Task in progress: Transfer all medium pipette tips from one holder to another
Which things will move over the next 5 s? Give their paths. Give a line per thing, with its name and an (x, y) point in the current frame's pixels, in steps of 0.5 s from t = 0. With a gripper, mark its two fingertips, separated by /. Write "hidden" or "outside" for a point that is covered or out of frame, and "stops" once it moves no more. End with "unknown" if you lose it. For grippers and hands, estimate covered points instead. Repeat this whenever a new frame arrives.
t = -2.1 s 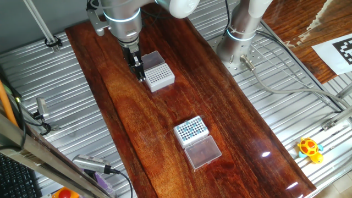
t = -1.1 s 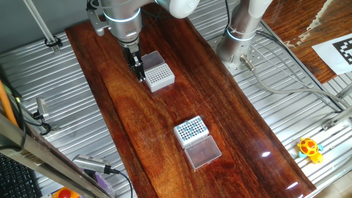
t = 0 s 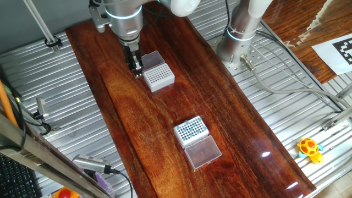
gripper: (137, 77)/(134, 69) (136, 73)/(136, 72) (136, 73)/(136, 73) (136, 73)/(136, 73) (136, 73)/(136, 73) (136, 73)/(136, 73) (136, 73)/(136, 73) (137, 72)/(137, 72) (138, 75)/(138, 75) (146, 90)/(146, 90) (146, 90)/(146, 90)

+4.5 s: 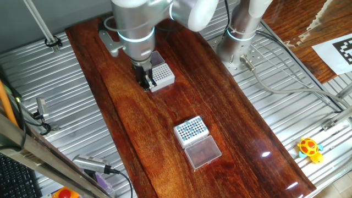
gripper: (146, 90)/(146, 90) (146, 90)/(146, 90) (146, 90)/(146, 90) (151, 94)/(151, 94) (161, 103)/(161, 103) (161, 102)/(161, 102) (172, 114)/(169, 111) (175, 116)/(171, 110) (177, 121)/(171, 114) (179, 124)/(173, 117) (179, 124)/(174, 117)

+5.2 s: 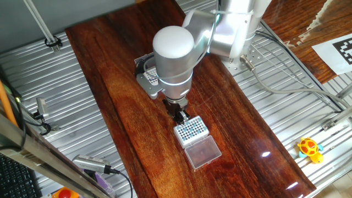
blue pipette tip: (179, 129) (179, 129) (179, 129) hidden hidden hidden hidden (180, 124) (180, 120) (181, 118) (179, 116)
gripper: (179, 123)/(175, 118) (180, 125)/(177, 121) (181, 127)/(177, 124) (180, 128)/(177, 124) (180, 128)/(177, 125) (179, 127)/(178, 126) (180, 126)/(179, 125) (180, 123)/(180, 122) (181, 119)/(180, 118) (182, 115)/(181, 114) (182, 115)/(181, 114)

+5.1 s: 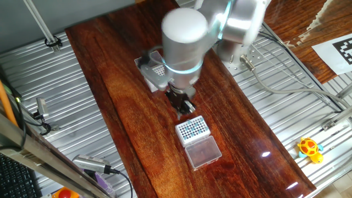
blue pipette tip: (179, 115) (171, 102) (166, 92) (164, 83) (162, 76) (161, 70) (159, 66) stops
gripper: (179, 110)/(178, 109) (171, 95)/(170, 95) (168, 91)/(166, 90) (164, 76)/(163, 76) (163, 77)/(162, 76) (159, 64)/(159, 63) stops

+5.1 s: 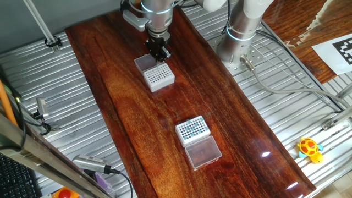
gripper: (158, 62)/(157, 62) (158, 63)/(157, 62) (158, 64)/(157, 63) (158, 64)/(157, 63) (159, 65)/(156, 63) (157, 64)/(157, 64) (158, 66)/(158, 66) (163, 84)/(163, 84) (165, 84)/(165, 84) (177, 102)/(177, 102) (179, 104)/(179, 104)

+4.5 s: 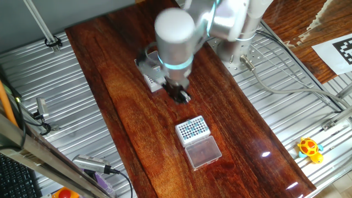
gripper: (177, 102)/(177, 102) (179, 104)/(179, 104) (187, 125)/(187, 125) (188, 125)/(188, 125) (185, 134)/(184, 133) (188, 140)/(184, 137) (188, 139)/(184, 136) (188, 139)/(184, 136) (187, 138)/(185, 136) (187, 137)/(186, 137) (188, 136)/(187, 135)

